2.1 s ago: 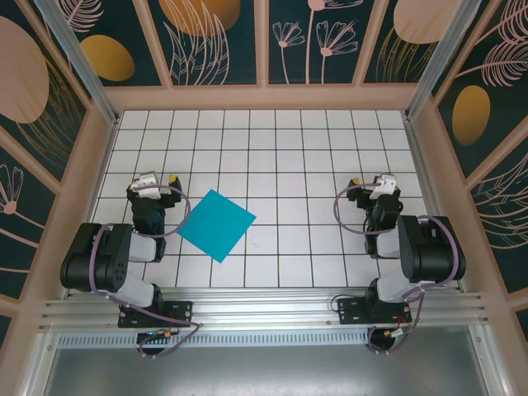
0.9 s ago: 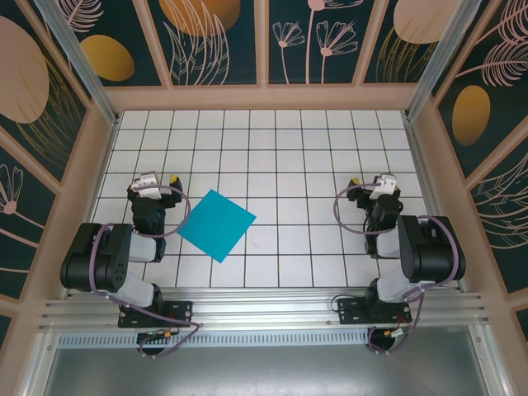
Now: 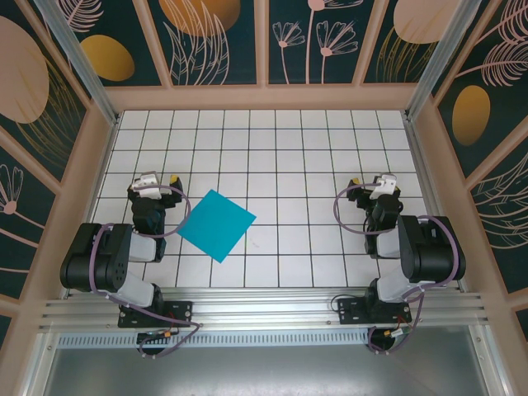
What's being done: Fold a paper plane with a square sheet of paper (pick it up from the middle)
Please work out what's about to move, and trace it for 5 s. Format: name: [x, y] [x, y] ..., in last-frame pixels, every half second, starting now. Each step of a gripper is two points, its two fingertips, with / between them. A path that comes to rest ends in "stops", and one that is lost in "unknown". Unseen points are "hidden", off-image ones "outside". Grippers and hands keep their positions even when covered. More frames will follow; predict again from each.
teal square paper sheet: [215, 225] [215, 225] [215, 225] [215, 225] [215, 225] [215, 225] [219, 224] [255, 220] [276, 222] stops
robot's left gripper: [143, 181]/[172, 177] [142, 181]/[172, 178] [129, 176]/[159, 168] [137, 186]/[159, 170] [144, 198]/[166, 182] [144, 199]/[166, 183] [144, 199]/[166, 183] [169, 197]/[189, 186] [197, 204]/[216, 196] [204, 205]/[222, 198] [205, 205]/[223, 198]
robot's right gripper: [358, 179]/[385, 183] [353, 180]/[381, 183] [350, 157]/[375, 166] [264, 182]/[282, 185] [224, 194]/[239, 194] [210, 205]/[225, 204] [208, 205]/[224, 203] [260, 197]/[276, 200] [279, 204]/[295, 211] [261, 216]/[276, 217] [255, 229]/[270, 230]

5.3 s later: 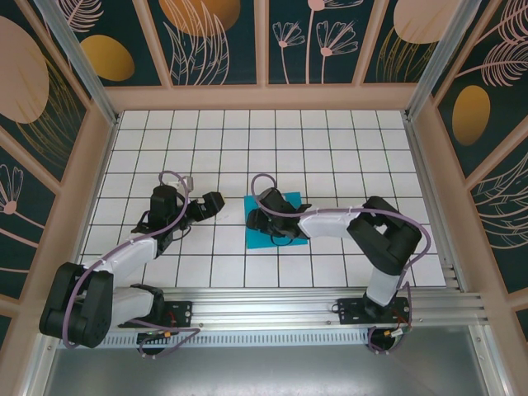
teal square paper sheet: [276, 220] [276, 219] [276, 219] [276, 219] [276, 219] [275, 219] [275, 218] [263, 209] [263, 208] [273, 214] [277, 216]
robot's left gripper: [205, 206]/[223, 198] [210, 208]/[228, 201] [195, 197]/[217, 191] [195, 196]/[217, 190] [197, 197]/[219, 193] [198, 198]/[220, 194] [199, 200]/[221, 195] [200, 200]/[221, 196] [205, 200]/[225, 195] [218, 201]/[235, 196] [228, 200]/[244, 197]
robot's right gripper: [252, 222]/[266, 226] [261, 201]/[289, 206] [269, 202]/[290, 204] [261, 212]/[282, 212] [261, 216]/[284, 216] [262, 216]/[282, 216] [264, 215]/[279, 215] [262, 207]/[271, 208] [269, 204]/[275, 208] [277, 207]/[291, 214] [283, 211]/[298, 218]

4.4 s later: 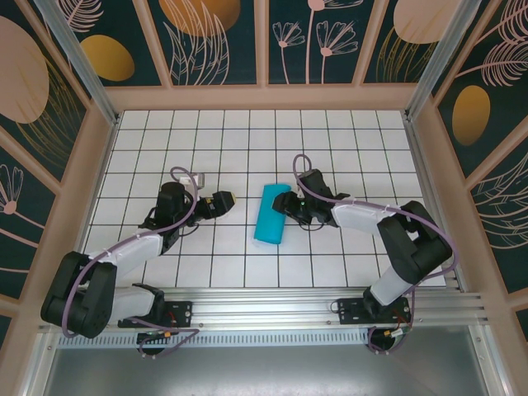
robot's left gripper: [217, 202]/[234, 197] [226, 200]/[242, 197] [230, 200]/[246, 196] [230, 201]/[246, 197] [231, 198]/[247, 196] stops
robot's right gripper: [275, 206]/[288, 213] [283, 211]/[298, 218] [283, 210]/[298, 218] [282, 210]/[298, 218] [281, 210]/[298, 218] [284, 213]/[298, 217] [282, 211]/[297, 216] [277, 203]/[290, 209] [278, 205]/[286, 208] [280, 209]/[291, 211] [279, 208]/[292, 211]

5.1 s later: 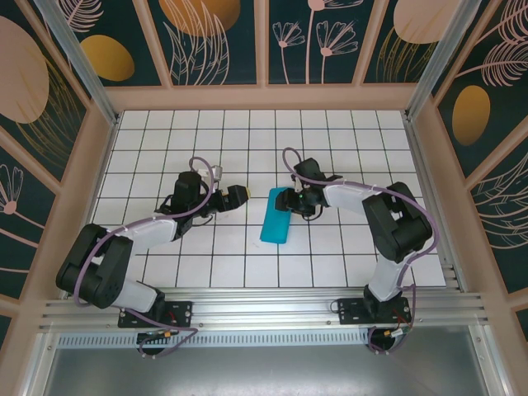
robot's left gripper: [234, 197]/[249, 193] [236, 195]/[250, 191] [237, 197]/[251, 193] [238, 196]/[251, 192] [259, 196]/[260, 196] [268, 207]/[268, 207] [272, 210]/[273, 210] [270, 212]/[270, 212] [270, 212]/[270, 212] [271, 213]/[271, 212] [267, 201]/[269, 200]

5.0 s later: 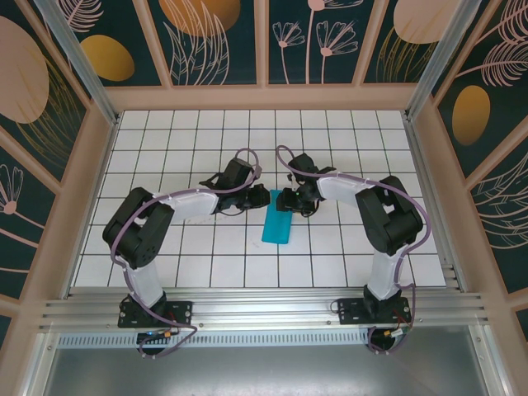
robot's left gripper: [267, 200]/[269, 200] [265, 200]/[267, 200] [268, 206]/[270, 206] [269, 210]/[271, 209] stops
robot's right gripper: [280, 211]/[293, 212] [280, 210]/[293, 212] [281, 211]/[293, 213] [281, 211]/[293, 213] [281, 211]/[293, 213] [279, 208]/[294, 211] [294, 197]/[303, 200] [283, 210]/[284, 210] [288, 223]/[289, 223] [289, 220]/[290, 221] [289, 229]/[290, 229]

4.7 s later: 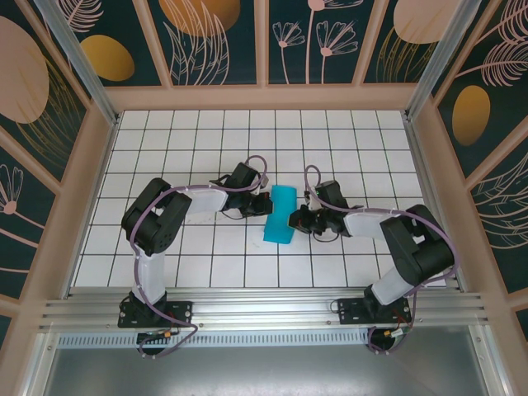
robot's right gripper: [288, 223]/[289, 223] [290, 228]/[290, 229] [287, 233]/[288, 234] [285, 236]/[286, 236] [286, 238]/[287, 238] [286, 240]/[287, 241] [296, 204]/[296, 205] [293, 211]/[294, 211] [294, 206]/[295, 206] [296, 203]/[296, 203] [294, 195]/[295, 195]

